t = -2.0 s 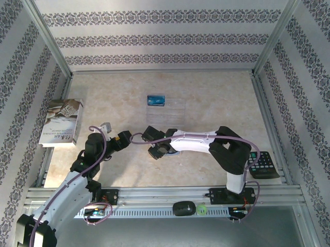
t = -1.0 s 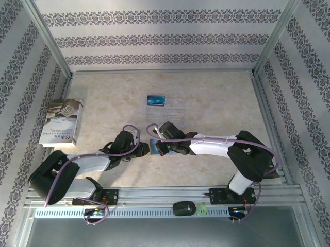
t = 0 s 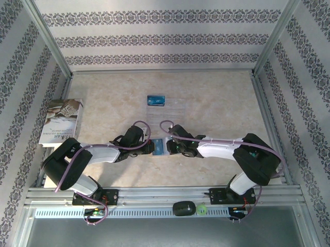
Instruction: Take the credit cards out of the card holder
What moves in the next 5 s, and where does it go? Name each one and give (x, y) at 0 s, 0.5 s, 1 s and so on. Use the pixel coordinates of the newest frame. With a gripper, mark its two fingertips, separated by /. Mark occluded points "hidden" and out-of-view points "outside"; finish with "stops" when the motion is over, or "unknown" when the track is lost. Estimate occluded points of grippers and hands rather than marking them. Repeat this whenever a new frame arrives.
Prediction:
robot's right gripper: (167, 144)/(170, 143) (167, 137)/(173, 136) (157, 141)/(161, 140) (166, 144)/(170, 143) (167, 143)/(172, 142) (161, 143)/(164, 142) (163, 143)/(167, 142) (162, 145)/(164, 144) (162, 145)/(164, 144) (160, 142)/(162, 142) (162, 145)/(164, 145)

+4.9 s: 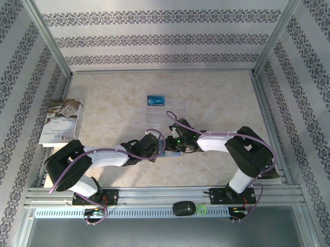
blue credit card: (160, 148) (160, 148) (160, 148) (160, 149) (160, 149) (160, 148) (164, 146) (163, 146) (162, 145) (159, 128) (154, 107)
robot's left gripper: (154, 148)/(157, 149) (154, 147)/(158, 149) (153, 147)/(158, 149) (153, 147)/(158, 149) (153, 147)/(158, 149) (153, 147)/(158, 149) (147, 148)/(154, 150) (148, 147)/(154, 149) (150, 145)/(155, 147) (149, 145)/(155, 147) (142, 136)/(149, 137)
robot's right gripper: (162, 145)/(164, 145) (161, 146)/(163, 146) (162, 145)/(162, 145) (169, 144)/(170, 144) (162, 147)/(164, 147) (162, 147)/(162, 147) (167, 143)/(167, 143) (166, 141)/(166, 141) (160, 144)/(162, 143) (165, 134)/(165, 134) (152, 101)/(152, 101)

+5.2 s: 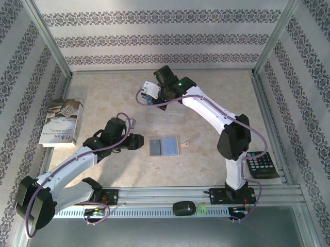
robot's left gripper: (137, 137)/(144, 138) (132, 138)/(139, 138) (133, 139)/(140, 138) (132, 139)/(139, 138) (130, 137)/(138, 137) (116, 136)/(132, 134) (117, 137)/(131, 134) (119, 137)/(130, 135) (135, 142)/(137, 142) (146, 145)/(147, 145) (149, 145)/(149, 145)
robot's right gripper: (153, 97)/(153, 97) (157, 93)/(157, 93) (158, 96)/(158, 96) (158, 98)/(158, 95) (151, 92)/(154, 85) (148, 132)/(154, 127) (149, 151)/(155, 145) (151, 148)/(152, 147) (151, 145)/(151, 145) (150, 144)/(151, 144) (153, 145)/(154, 144)

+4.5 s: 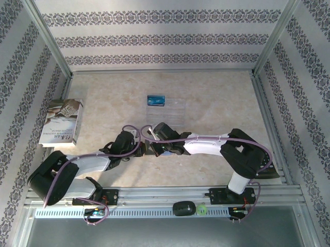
robot's left gripper: (146, 145)/(147, 145) (149, 145)/(149, 145) (149, 146)/(150, 146) (149, 146)/(149, 146) (165, 146)/(165, 146) (163, 139)/(164, 139) (149, 146)/(149, 146) (148, 140)/(149, 141) (146, 144)/(146, 144) stops
robot's right gripper: (150, 144)/(151, 144) (154, 145)/(154, 144) (161, 140)/(166, 139) (151, 139)/(154, 138) (170, 138)/(174, 138) (166, 138)/(169, 138) (164, 149)/(165, 149) (157, 140)/(160, 140) (154, 143)/(155, 143) stops

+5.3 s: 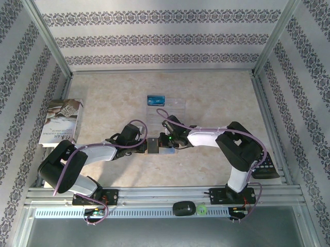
robot's left gripper: (147, 143)/(147, 143) (144, 143)/(146, 143) (146, 144)/(146, 144) (147, 142)/(147, 142) (147, 142)/(147, 142) (147, 142)/(148, 142) (148, 142)/(148, 142) (147, 141)/(147, 141) (147, 141)/(152, 142) (150, 142)/(156, 144) (150, 144)/(154, 145)
robot's right gripper: (158, 141)/(158, 141) (162, 140)/(164, 140) (155, 140)/(157, 140) (156, 139)/(158, 139) (156, 141)/(158, 141) (157, 141)/(157, 141) (165, 140)/(165, 140) (158, 138)/(160, 138) (159, 139)/(162, 139) (167, 138)/(170, 138) (166, 139)/(169, 139)

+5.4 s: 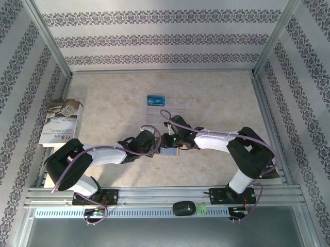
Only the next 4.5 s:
black credit card: (155, 146) (155, 146) (155, 146) (156, 145) (158, 145) (158, 145) (158, 145) (157, 144) (161, 143) (164, 133)
robot's right gripper: (159, 141)/(161, 141) (157, 141)/(158, 142) (158, 143)/(160, 143) (158, 143)/(158, 143) (164, 143)/(164, 143) (164, 143)/(166, 143) (158, 139)/(161, 139) (158, 142)/(160, 142) (161, 140)/(161, 140) (169, 134)/(169, 134)

